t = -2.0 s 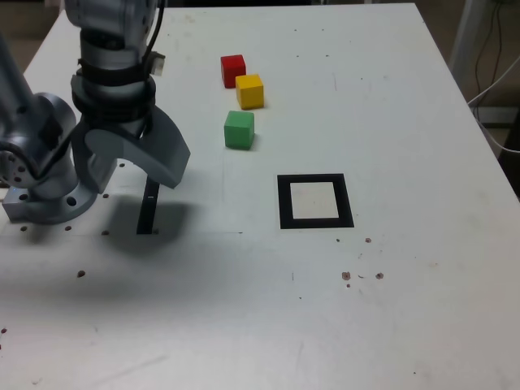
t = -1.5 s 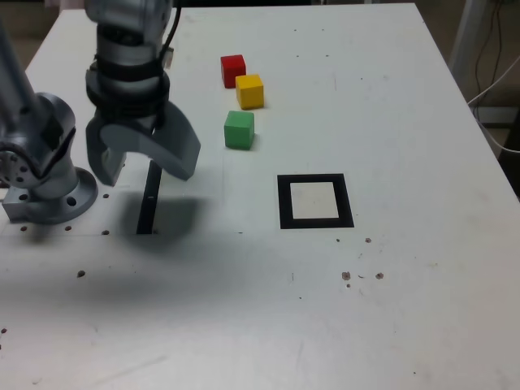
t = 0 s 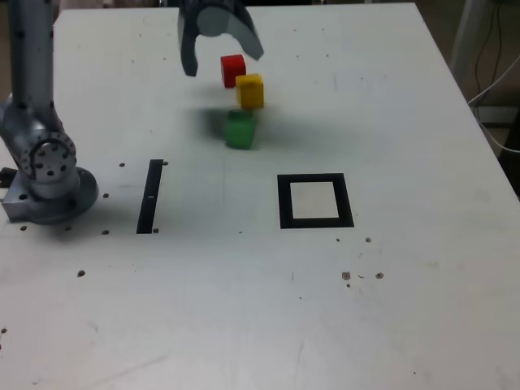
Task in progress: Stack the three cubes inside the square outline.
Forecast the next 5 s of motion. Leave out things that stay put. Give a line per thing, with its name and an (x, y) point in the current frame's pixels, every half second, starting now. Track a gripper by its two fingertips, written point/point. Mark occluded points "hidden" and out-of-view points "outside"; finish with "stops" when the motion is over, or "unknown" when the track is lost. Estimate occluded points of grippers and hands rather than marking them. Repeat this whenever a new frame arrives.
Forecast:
red cube: (233, 71) (233, 71) (233, 71) (233, 71) (231, 63) (230, 54) (240, 65) (258, 87) (281, 121) (296, 150) (304, 172)
gripper: (254, 77)/(194, 69) (255, 68)/(201, 60) (254, 80)/(208, 72) (232, 81)/(214, 78) (232, 82)/(214, 79) (233, 73)/(215, 70) (251, 58)/(230, 55) (271, 94)/(247, 90) (290, 136)/(264, 131) (308, 160)/(283, 155) (308, 183)/(284, 176)

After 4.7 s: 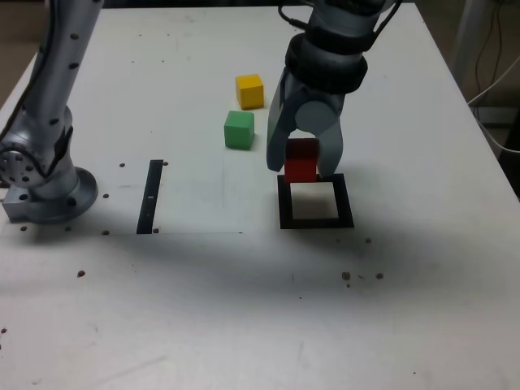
red cube: (301, 160) (306, 180) (311, 192) (318, 195) (323, 196) stops
gripper: (308, 172)/(284, 166) (310, 192)/(287, 186) (317, 204)/(294, 196) (362, 215)/(299, 196) (357, 215)/(293, 195) (356, 181)/(288, 164) (328, 147)/(259, 132) (300, 127)/(234, 111) (283, 106)/(221, 92) (281, 71)/(222, 63) (279, 90)/(227, 80)

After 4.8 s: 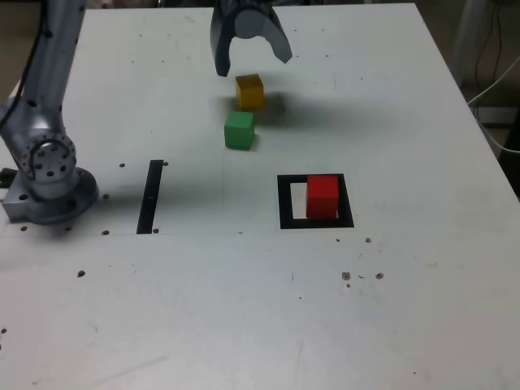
yellow cube: (249, 92) (249, 92) (249, 92) (246, 93) (250, 84) (259, 73) (272, 87) (284, 113) (313, 143) (320, 163) (321, 170)
gripper: (280, 79)/(225, 69) (272, 102)/(227, 91) (248, 107)/(230, 102) (249, 107)/(232, 103) (251, 101)/(233, 96) (266, 89)/(246, 83) (280, 107)/(257, 101) (291, 130)/(267, 123) (320, 162)/(296, 155) (325, 182)/(301, 173) (326, 189)/(302, 181)

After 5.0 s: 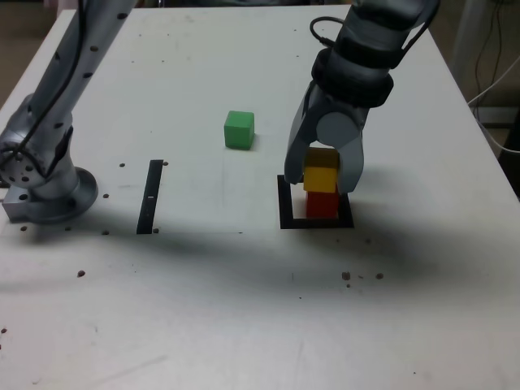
green cube: (239, 130) (239, 130) (239, 130) (239, 130) (239, 130) (239, 130) (239, 130) (237, 130) (232, 129) (230, 124) (258, 89)
gripper: (326, 189)/(302, 181) (364, 207)/(298, 181) (361, 199)/(293, 173) (326, 141)/(254, 120) (288, 129)/(221, 106) (258, 132)/(198, 108) (259, 147)/(206, 125) (232, 141)/(214, 133) (234, 140)/(217, 133) (236, 135)/(218, 128) (269, 102)/(248, 94)

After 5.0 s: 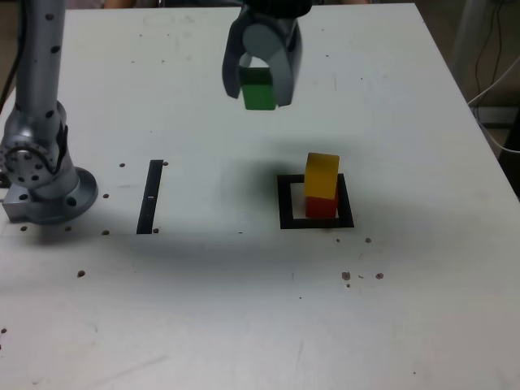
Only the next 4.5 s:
green cube: (258, 89) (286, 101) (302, 124) (310, 138) (317, 149) stops
gripper: (269, 102)/(248, 94) (300, 113)/(276, 105) (318, 145)/(294, 136) (323, 160)/(300, 151) (368, 177)/(302, 150) (368, 180)/(296, 149) (362, 151)/(287, 123) (314, 121)/(237, 96) (270, 122)/(195, 98) (228, 154)/(156, 133)

